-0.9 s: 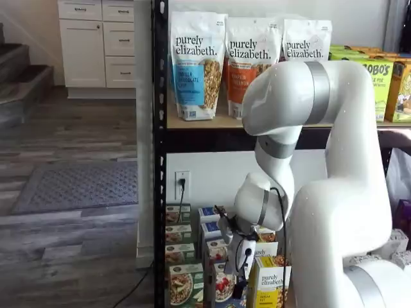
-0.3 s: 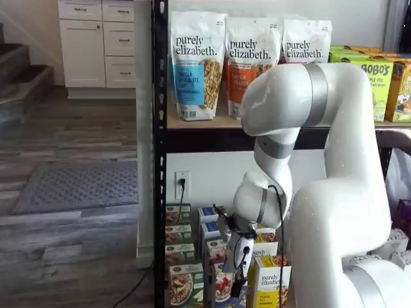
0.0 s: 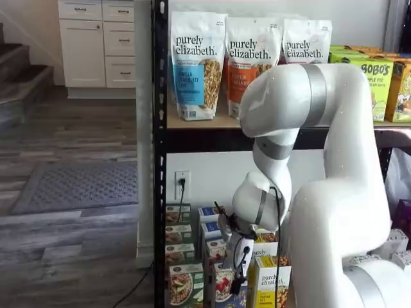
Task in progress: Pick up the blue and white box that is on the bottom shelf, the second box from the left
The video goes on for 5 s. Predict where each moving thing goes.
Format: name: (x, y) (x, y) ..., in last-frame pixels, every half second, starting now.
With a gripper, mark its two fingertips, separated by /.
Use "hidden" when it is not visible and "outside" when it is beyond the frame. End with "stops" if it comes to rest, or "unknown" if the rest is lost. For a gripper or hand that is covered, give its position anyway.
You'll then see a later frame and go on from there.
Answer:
white gripper with black fingers: (234, 294)/(231, 286) (233, 288)/(231, 280) (232, 282)/(230, 275) (232, 282)/(230, 275) (232, 282)/(229, 274) (233, 284)/(230, 276) stops

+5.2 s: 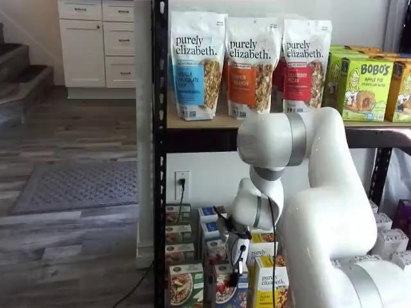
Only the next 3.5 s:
blue and white box: (231, 292) (231, 292) (232, 294) (234, 296) (236, 298) (239, 299) (241, 296) (241, 294)
white gripper with black fingers: (232, 286)/(231, 278) (232, 286)/(230, 278) (233, 288)/(231, 280) (235, 290)/(233, 282) (237, 291)/(235, 283) (240, 291)/(237, 283) (242, 288)/(239, 281) (243, 287)/(240, 279)

